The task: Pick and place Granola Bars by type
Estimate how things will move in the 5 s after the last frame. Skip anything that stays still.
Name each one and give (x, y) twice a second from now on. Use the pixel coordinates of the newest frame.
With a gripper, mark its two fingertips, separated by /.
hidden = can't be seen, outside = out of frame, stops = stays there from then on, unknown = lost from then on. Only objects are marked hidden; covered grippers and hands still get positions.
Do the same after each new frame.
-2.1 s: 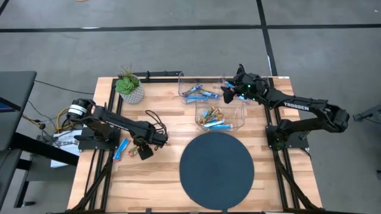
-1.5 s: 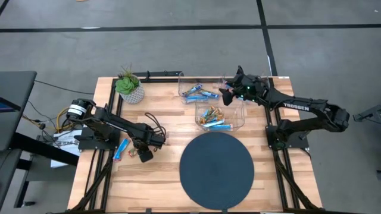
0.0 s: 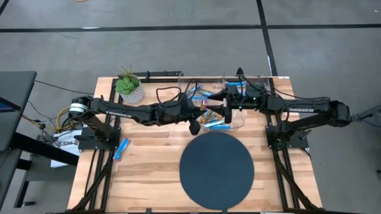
gold and white granola bar: (204, 107) (204, 105) (205, 103) (208, 98) (215, 91) (232, 79) (236, 81) (232, 86) (229, 88) stops
robot's left gripper: (206, 109)/(206, 109) (206, 107)/(206, 108) (207, 107)/(207, 107) (205, 106)/(207, 111) (198, 106)/(202, 114) (178, 120)/(182, 128) (160, 127)/(163, 135) (140, 128)/(144, 135) (118, 141)/(123, 146) (122, 145)/(127, 150) (120, 145)/(125, 149)
robot's right gripper: (207, 107)/(208, 98) (204, 110)/(204, 101) (204, 105)/(204, 103) (204, 104)/(204, 103) (213, 90)/(213, 89) (235, 79)/(236, 79) (239, 83)/(243, 81) (235, 87)/(242, 82) (231, 88)/(238, 83) (229, 88)/(236, 83) (227, 88)/(235, 82)

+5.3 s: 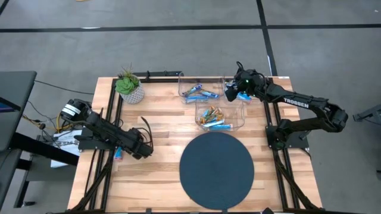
blue granola bar: (121, 149) (122, 148) (165, 128) (190, 109) (204, 95) (213, 97) (214, 97) (224, 90) (238, 81) (240, 82) (239, 86)
robot's left gripper: (122, 144)/(125, 146) (127, 145)/(127, 146) (165, 133)/(165, 133) (194, 101)/(194, 101) (204, 94)/(204, 94) (213, 99)/(213, 99) (213, 97)/(213, 97) (211, 95)/(213, 102) (213, 103)/(214, 113) stops
robot's right gripper: (227, 87)/(234, 81) (226, 88)/(233, 83) (214, 99)/(218, 92) (211, 106)/(213, 99) (207, 109)/(207, 100) (206, 108)/(206, 100) (206, 105)/(206, 104) (216, 89)/(216, 88) (237, 82)/(238, 82) (241, 85)/(245, 83) (234, 84)/(241, 81)

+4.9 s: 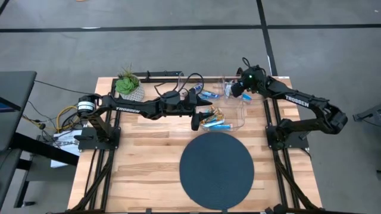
robot's left gripper: (212, 104)/(214, 113) (203, 117)/(202, 128) (189, 121)/(189, 132) (184, 125)/(185, 135) (183, 131)/(183, 141) (175, 140)/(174, 150) (163, 143)/(161, 152) (154, 141)/(152, 151) (150, 147)/(145, 157) (149, 143)/(144, 153) (149, 143)/(144, 153)
robot's right gripper: (236, 85)/(243, 81) (225, 102)/(228, 95) (230, 118)/(231, 109) (234, 127)/(233, 118) stops

